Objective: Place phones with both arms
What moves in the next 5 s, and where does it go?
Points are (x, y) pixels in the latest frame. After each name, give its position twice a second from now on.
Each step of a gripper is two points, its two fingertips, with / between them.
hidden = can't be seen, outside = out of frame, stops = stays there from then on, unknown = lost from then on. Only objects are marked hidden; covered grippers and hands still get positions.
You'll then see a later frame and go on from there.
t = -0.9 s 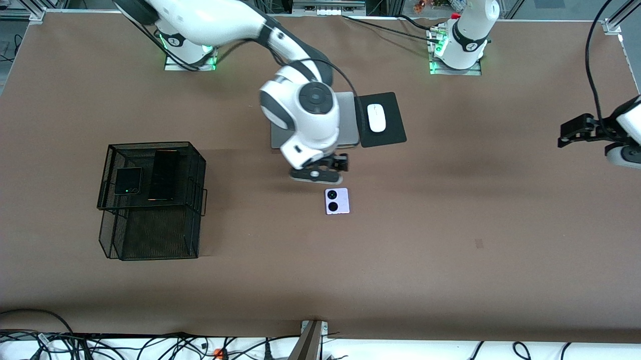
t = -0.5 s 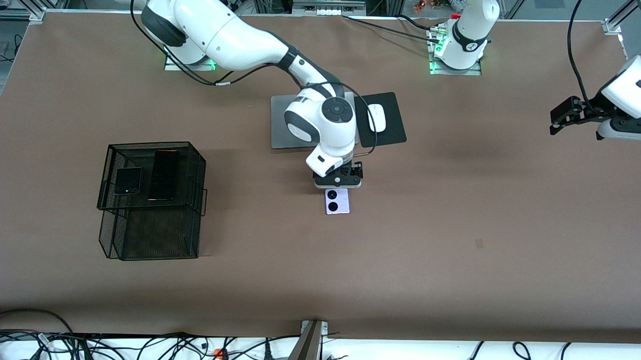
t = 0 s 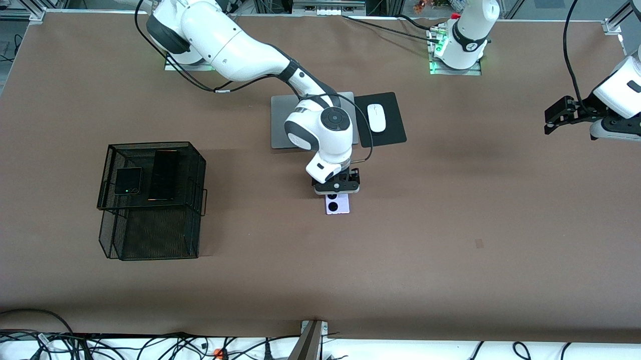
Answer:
lavender folding phone: (338, 201) (338, 201) (338, 201) (337, 202) (332, 200) (328, 189) (263, 190) (186, 196) (143, 217) (146, 232) (149, 234)
robot's right gripper: (322, 190)/(348, 190) (323, 192)/(348, 193) (322, 192)/(348, 193) (324, 192)/(346, 193) (319, 190)/(341, 192) (316, 176)/(340, 179) (267, 162)/(296, 164) (161, 180)/(192, 177) (124, 206)/(151, 203) (129, 220)/(155, 218) (133, 220)/(157, 219)

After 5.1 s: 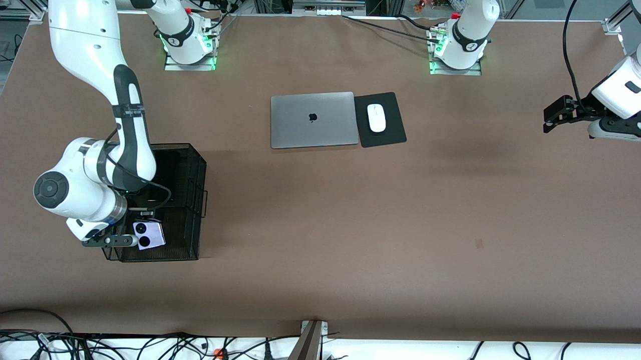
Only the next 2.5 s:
robot's right gripper: (134, 220)/(159, 220) (123, 218)/(152, 219) (84, 178)/(118, 180) (53, 135)/(90, 136) (36, 120)/(73, 123) (35, 122)/(73, 127)

